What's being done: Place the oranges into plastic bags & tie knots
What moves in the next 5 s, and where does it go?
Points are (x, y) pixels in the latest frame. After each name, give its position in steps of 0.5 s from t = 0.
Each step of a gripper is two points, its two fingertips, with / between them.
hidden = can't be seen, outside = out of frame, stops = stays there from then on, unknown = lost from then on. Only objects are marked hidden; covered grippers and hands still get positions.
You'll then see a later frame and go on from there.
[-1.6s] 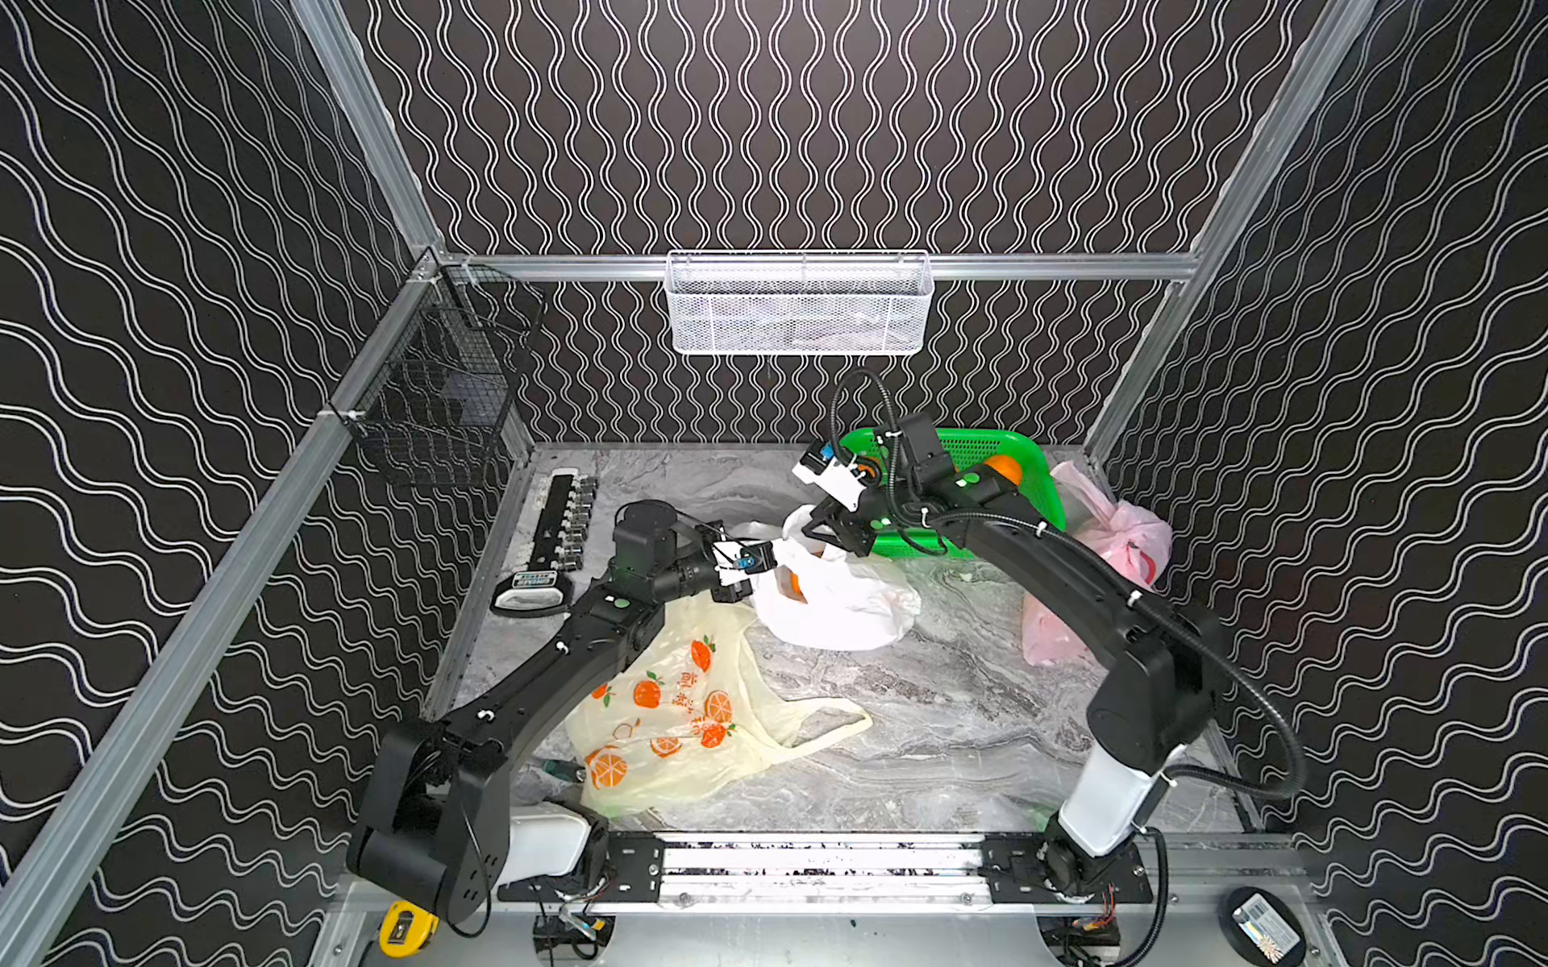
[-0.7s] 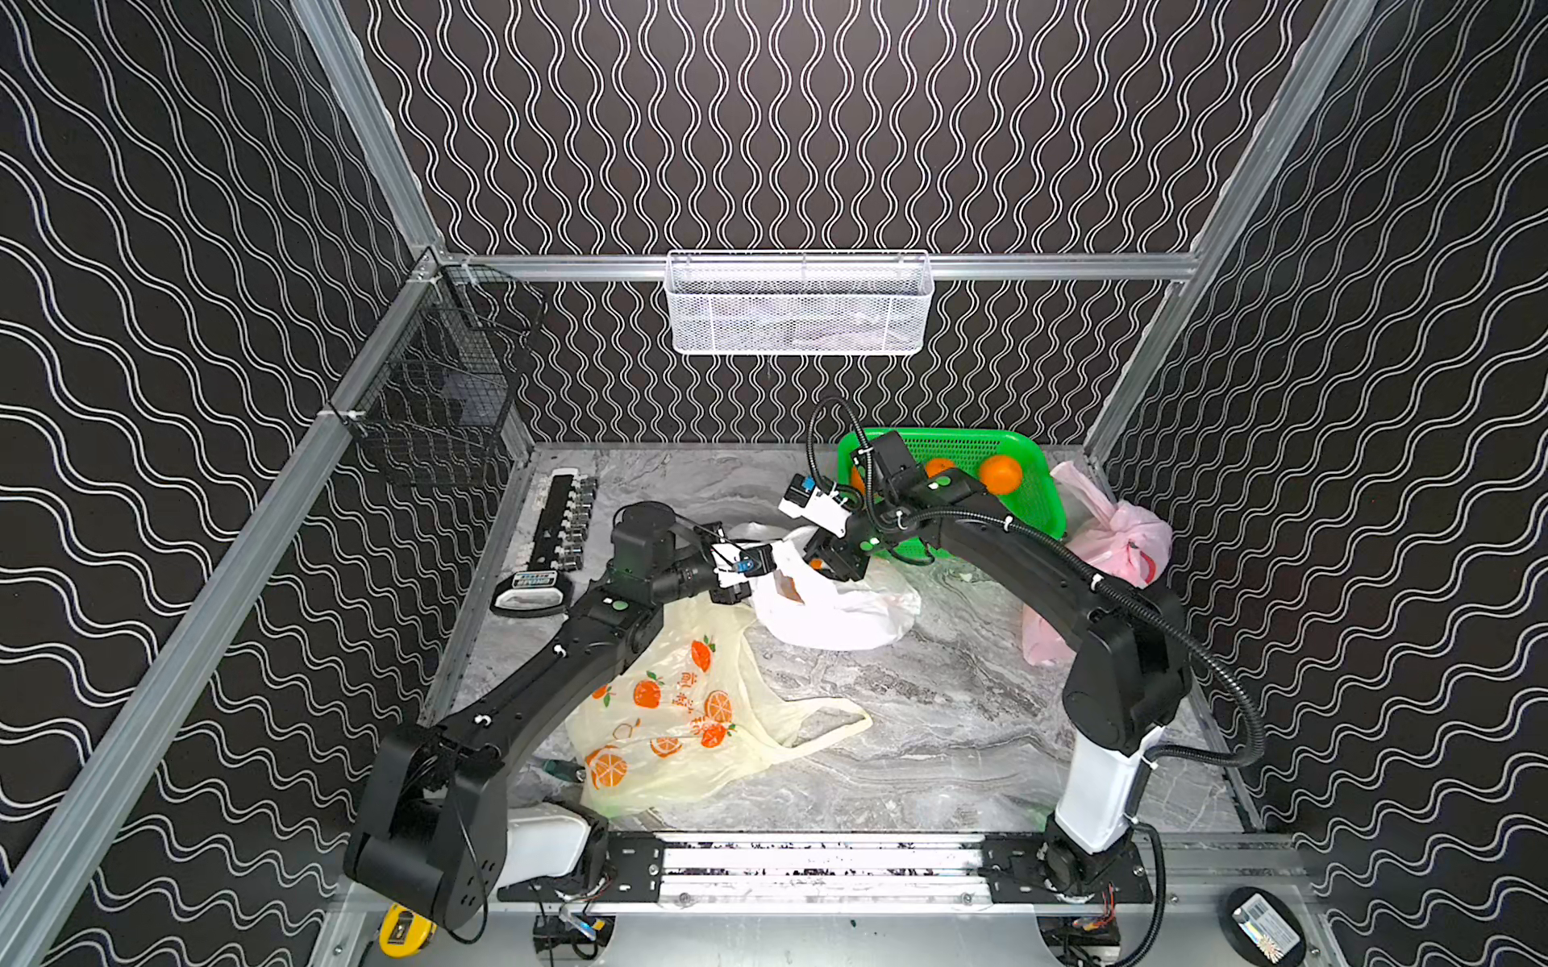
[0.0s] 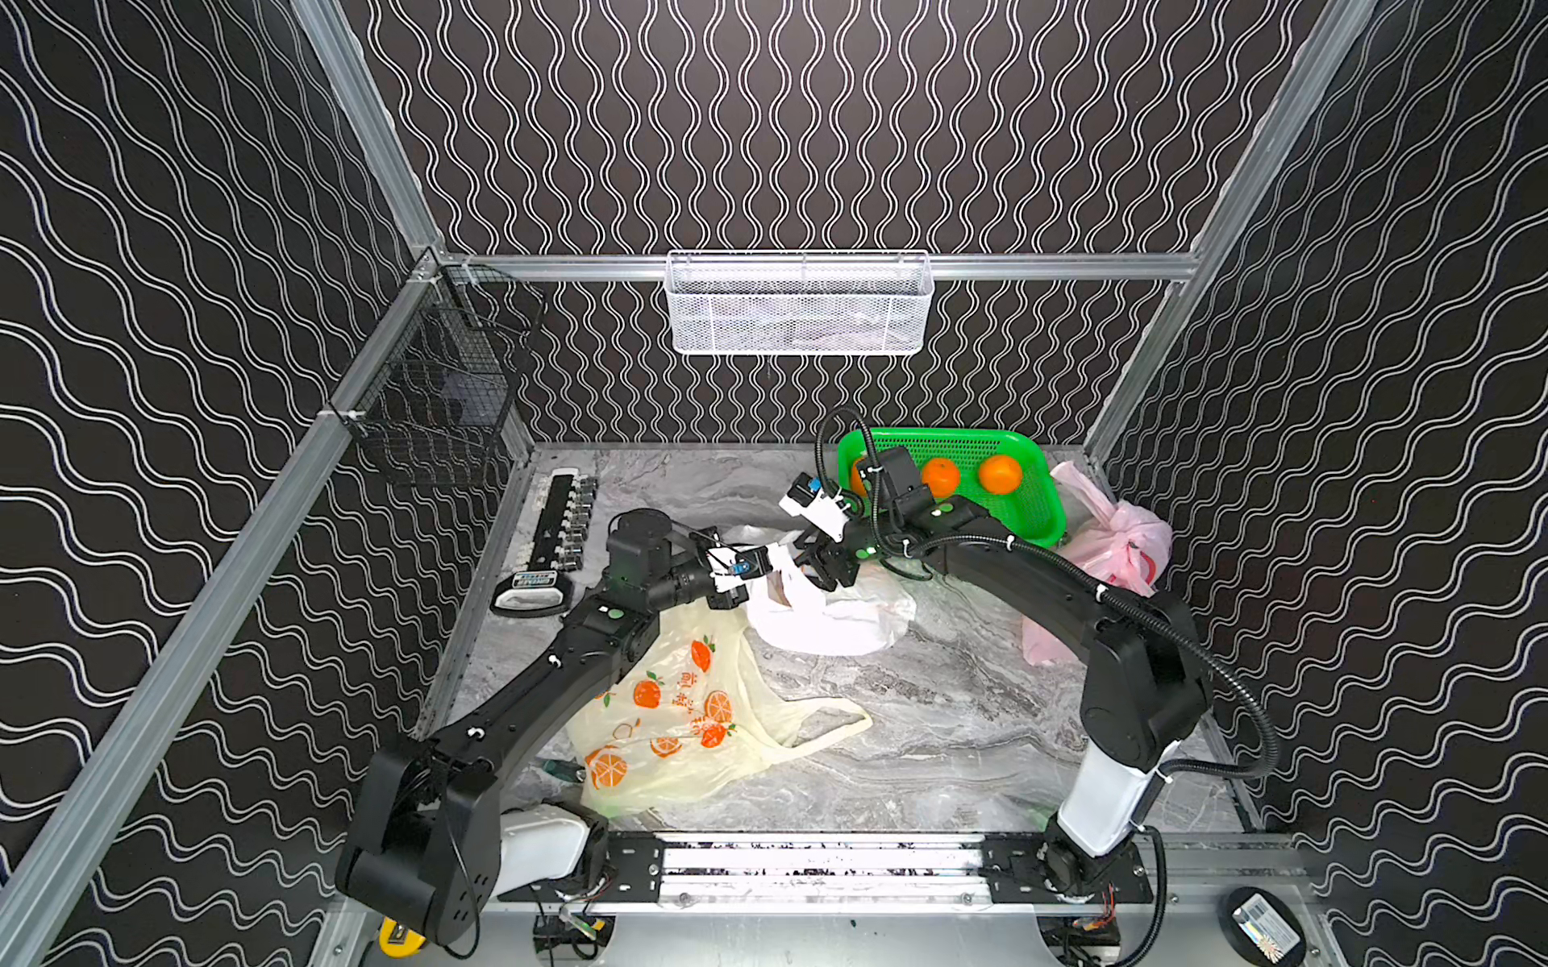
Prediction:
robot's left gripper: (776, 547)/(776, 548) (775, 549)/(776, 549) (775, 544)/(775, 544) (786, 572)/(786, 573) (785, 578)/(785, 584) (772, 558)/(778, 604) (710, 580)/(737, 619) (717, 579)/(737, 603) (725, 588)/(737, 604) stops
robot's right gripper: (783, 574)/(795, 547) (781, 574)/(785, 564) (796, 548)/(797, 547) (807, 556)/(808, 554) (808, 554)/(808, 552) (809, 573)/(809, 572) stops

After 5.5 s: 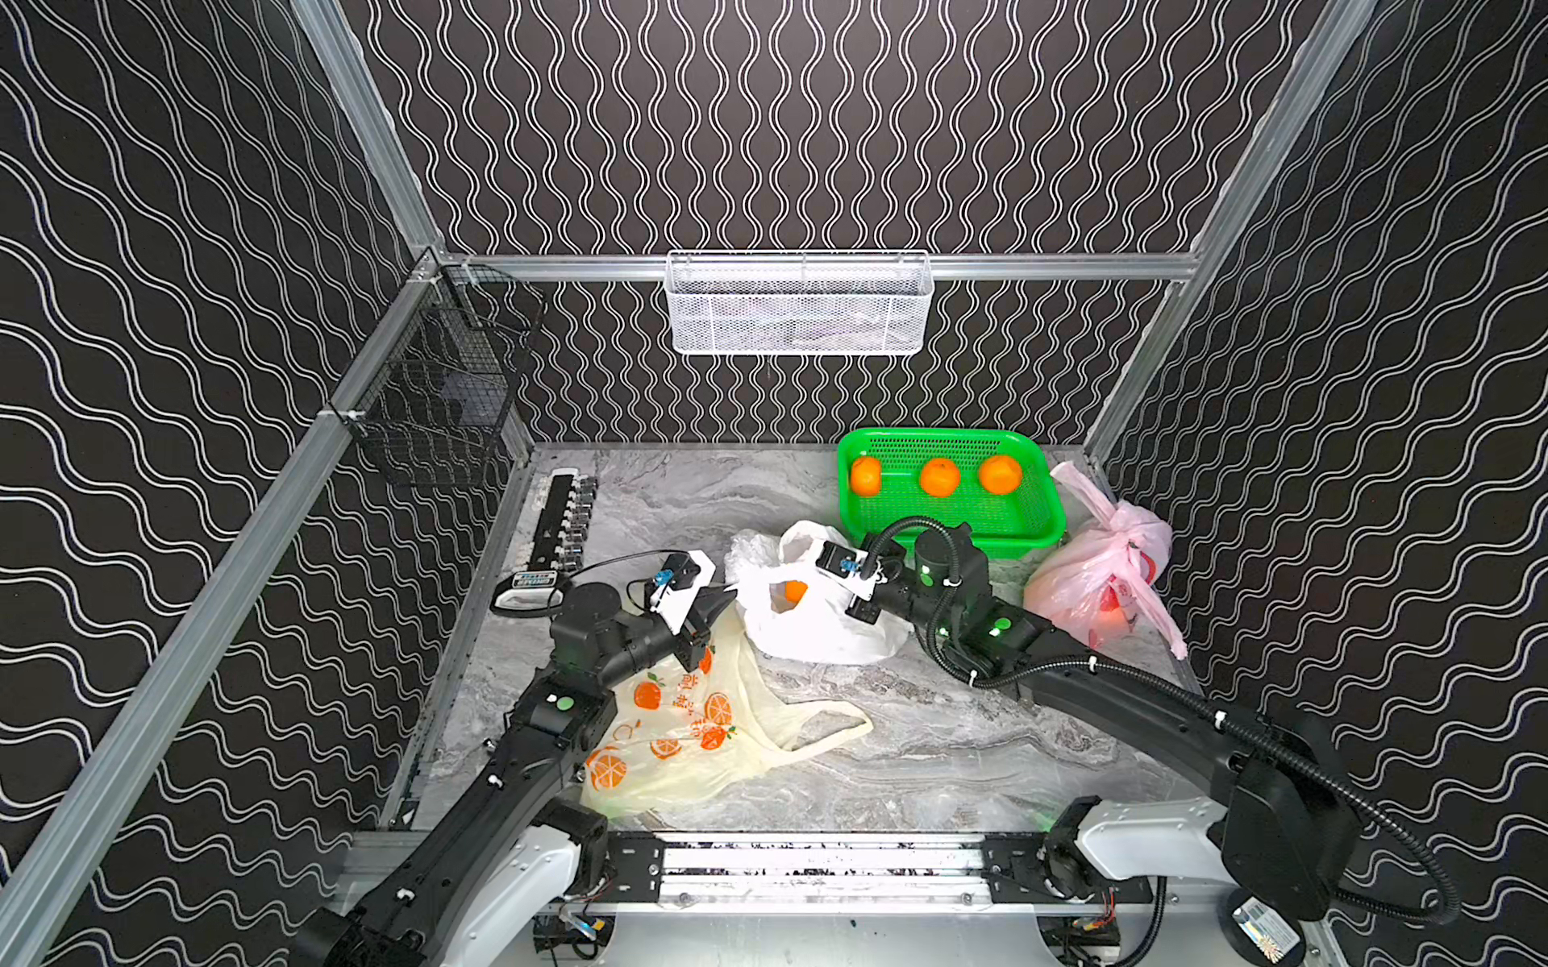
white plastic bag: (817, 597) (820, 590) (822, 593) (820, 597) (815, 602) (817, 605) (832, 610) (920, 625) (1015, 652) (1067, 674) (1075, 684)
robot's left gripper: (734, 590)/(734, 590) (717, 586)/(717, 586) (693, 590)/(693, 590) (664, 565)/(702, 570) (656, 531)/(713, 532) (610, 572)/(653, 547) (604, 577)/(648, 549) (727, 574)/(779, 579) (794, 590)/(848, 613) (811, 609)/(864, 635) (815, 596)/(869, 621)
robot's right gripper: (816, 553)/(817, 552) (859, 532)/(860, 531) (916, 536)/(918, 535) (914, 555)/(952, 541) (840, 542)/(890, 500) (780, 592)/(824, 549) (825, 579)/(833, 573) (947, 596)/(950, 596) (1087, 609)/(1090, 611) (1116, 652)/(1130, 664) (1083, 581)/(1156, 628)

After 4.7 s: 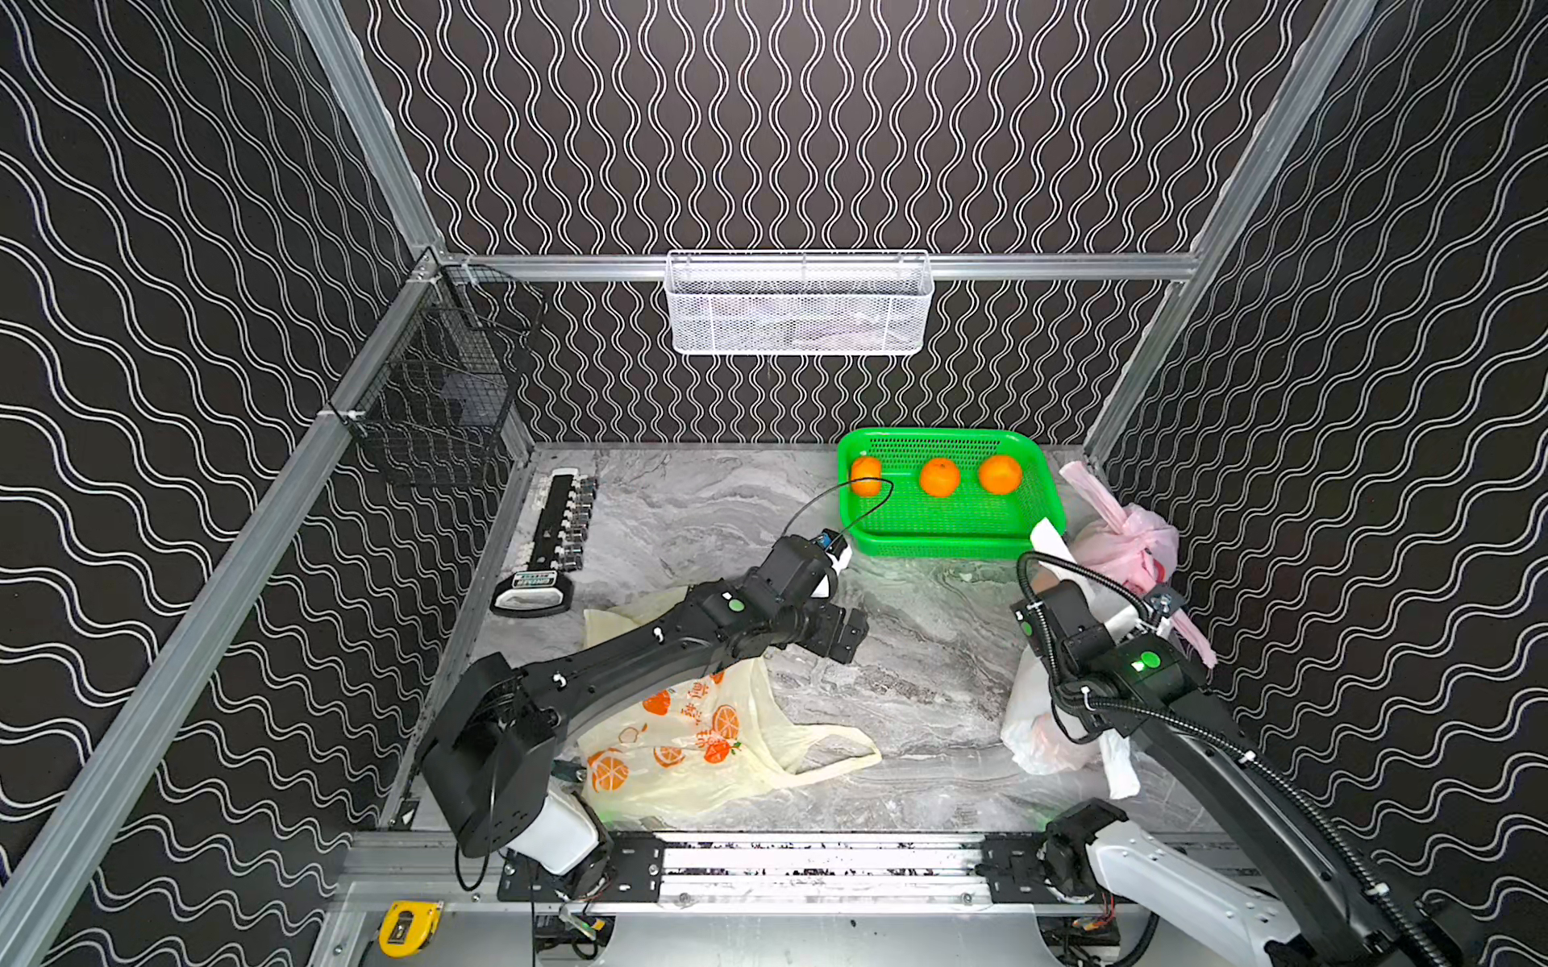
yellow plastic bag with orange print: (692, 713) (692, 713) (692, 713) (692, 713) (692, 713) (701, 705) (743, 649) (796, 607) (815, 600) (801, 600) (774, 580)
robot's left gripper: (814, 607)/(868, 632) (803, 587)/(858, 609) (701, 638)/(762, 648) (705, 692)/(758, 697) (713, 687)/(753, 688) (736, 687)/(742, 687) (746, 617)/(746, 617) (776, 582)/(776, 582) (787, 575)/(787, 575) (745, 570)/(745, 570) (720, 555)/(720, 555)
robot's right gripper: (1080, 623)/(1145, 676) (1081, 553)/(1162, 592) (893, 552)/(938, 565) (863, 573)/(898, 587) (865, 575)/(898, 587) (875, 572)/(904, 583) (934, 554)/(965, 573) (870, 572)/(884, 582) (865, 560)/(866, 560) (866, 547)/(896, 551) (909, 514)/(972, 522)

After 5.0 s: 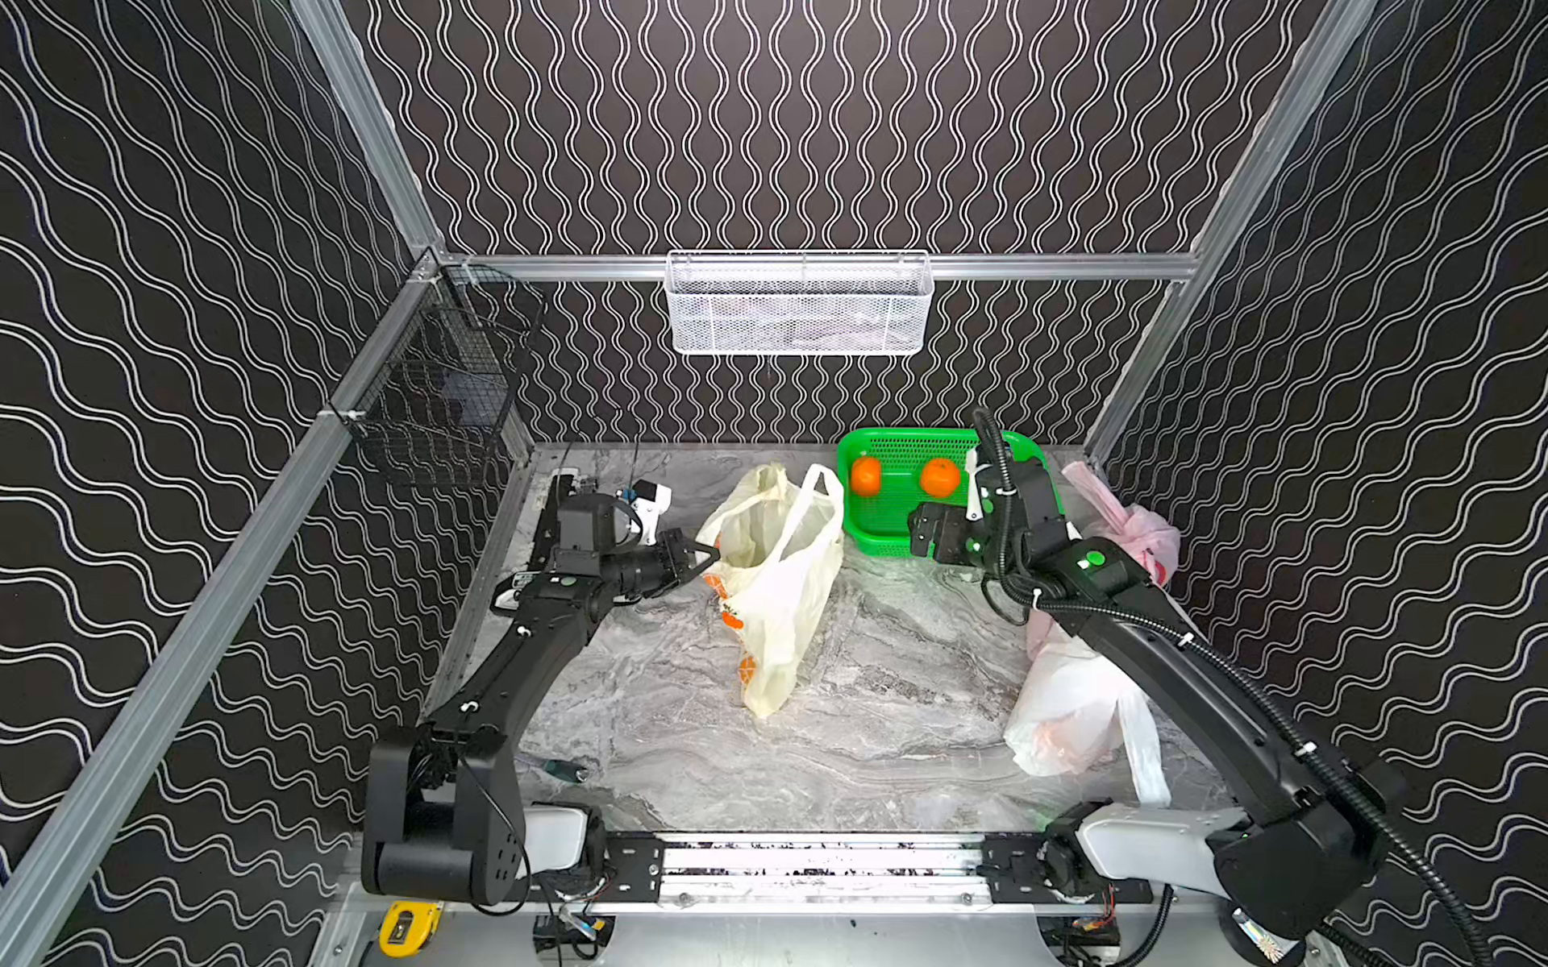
orange: (938, 479) (938, 479) (938, 479) (938, 479) (941, 481) (917, 469) (860, 492) (782, 539) hidden hidden hidden
robot's left gripper: (719, 554)/(719, 554) (717, 560)/(717, 560) (717, 561)/(717, 561) (717, 562)/(717, 562) (720, 562)/(720, 562) (722, 561)/(722, 561) (725, 559)/(725, 559) (725, 555)/(725, 555) (724, 550)/(724, 550) (702, 557)/(702, 557) (687, 567)/(687, 567)
robot's right gripper: (913, 517)/(977, 524) (943, 460)/(997, 479) (932, 455)/(978, 473) (921, 466)/(962, 479) (928, 472)/(955, 481) (928, 445)/(955, 458) (793, 479)/(810, 482) (749, 531)/(777, 531) (806, 516)/(849, 514) (899, 488)/(945, 505) (873, 462)/(907, 479)

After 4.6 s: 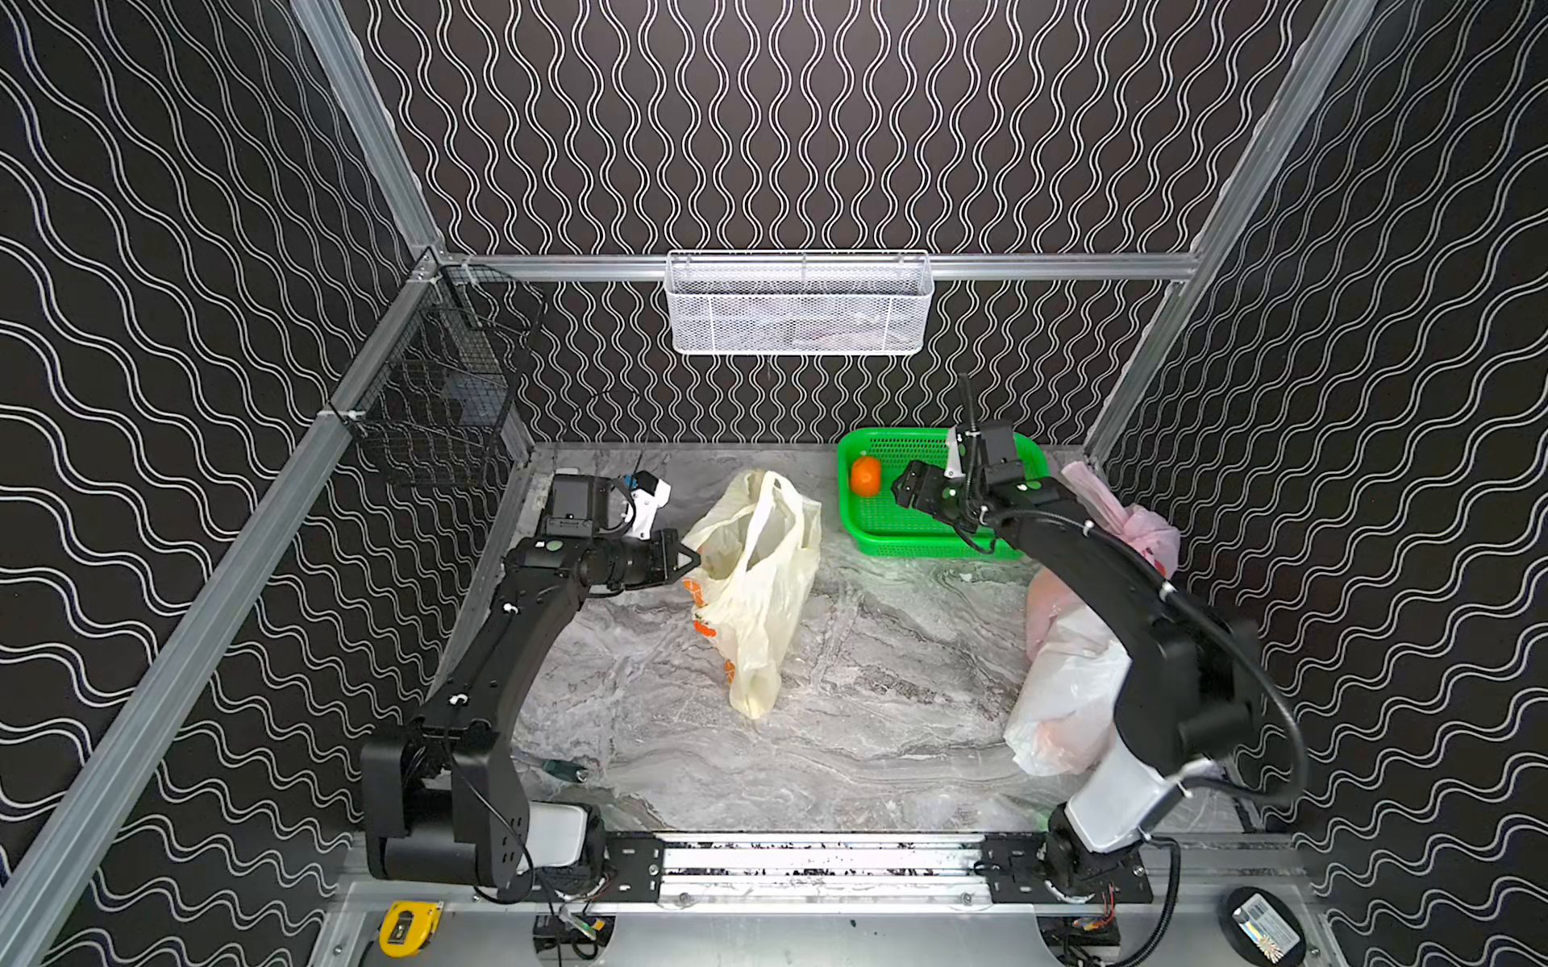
orange: (866, 476) (868, 479) (869, 481) (874, 483) (901, 484) (842, 497) (774, 529) hidden (751, 576) stops
robot's right gripper: (895, 486)/(939, 504) (868, 458)/(902, 475) (856, 457)/(887, 475) (861, 468)/(880, 481) (906, 465)/(928, 479) (820, 490)/(837, 495) (759, 514)/(789, 514) (905, 498)/(950, 505) (973, 467)/(1016, 488) stops

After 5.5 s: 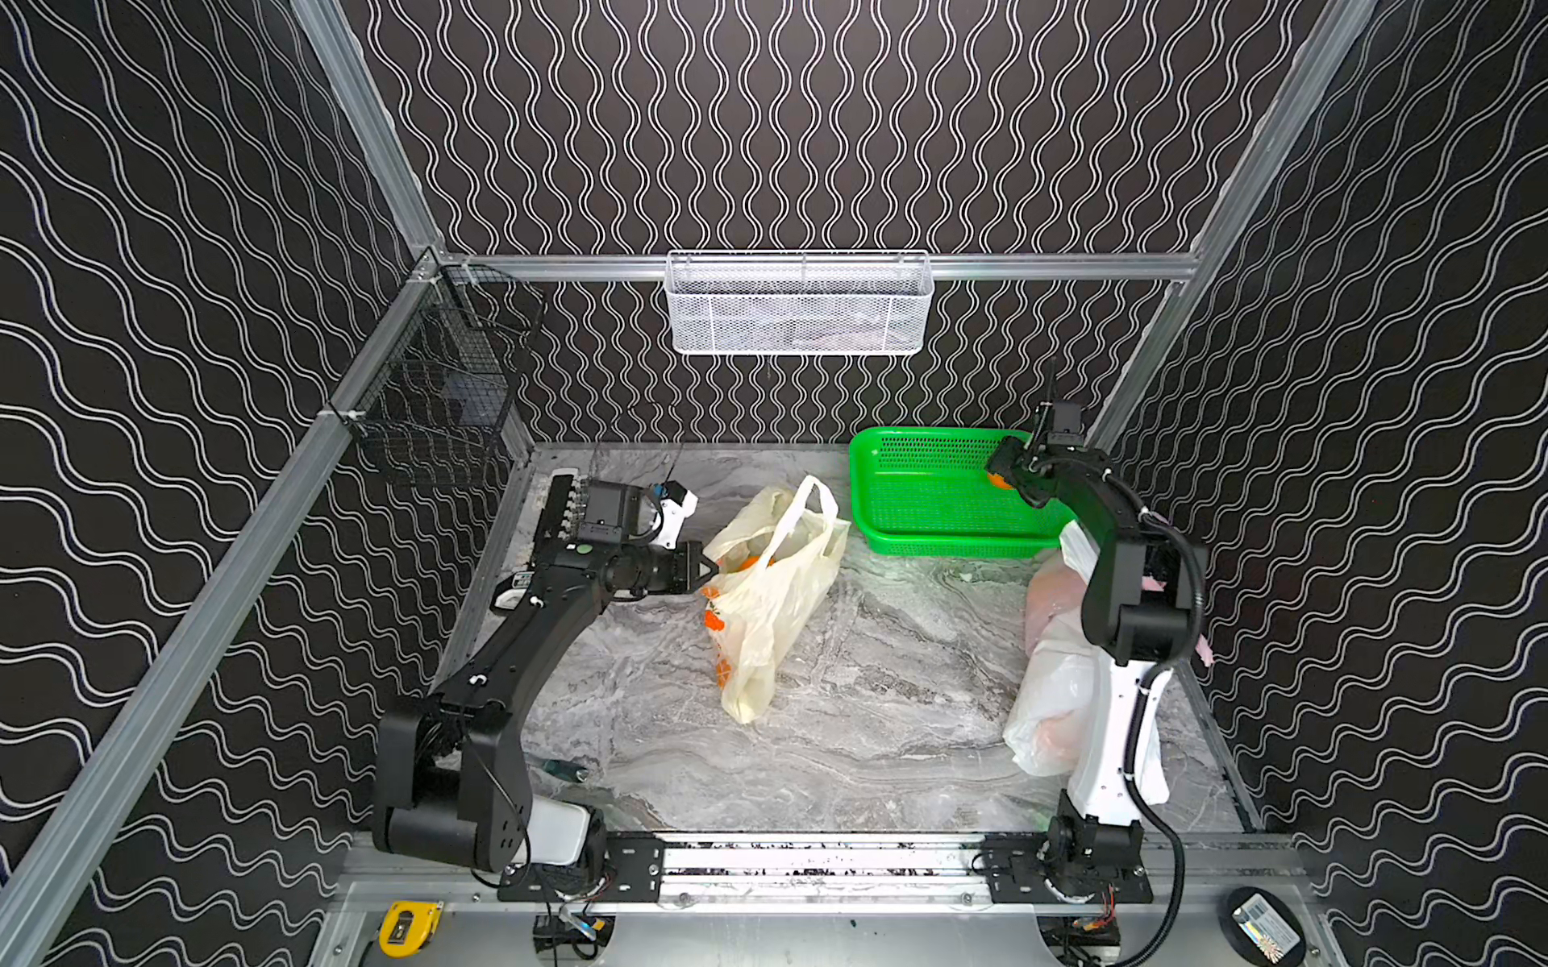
yellow plastic bag with orange print: (772, 590) (772, 590) (773, 590) (769, 592) (770, 598) (772, 599) (784, 593) (825, 583) (825, 616) stops
orange: (1004, 471) (897, 474) (835, 508) hidden (756, 572) (755, 571) (755, 573) hidden hidden hidden hidden
robot's left gripper: (718, 570)/(718, 570) (719, 563)/(719, 563) (721, 564)/(721, 564) (717, 564)/(717, 564) (713, 557)/(713, 557) (716, 555)/(716, 555) (736, 547)/(736, 547) (752, 561)/(775, 561) (754, 507)/(785, 525) (815, 497)/(839, 550) (825, 487)/(846, 521)
robot's right gripper: (990, 460)/(1018, 477) (881, 471)/(907, 478) (787, 522)/(806, 521) (790, 516)/(822, 516) (858, 495)/(907, 512) (819, 494)/(863, 511) (864, 451)/(866, 452) (847, 448)/(849, 448) (873, 469)/(874, 469) stops

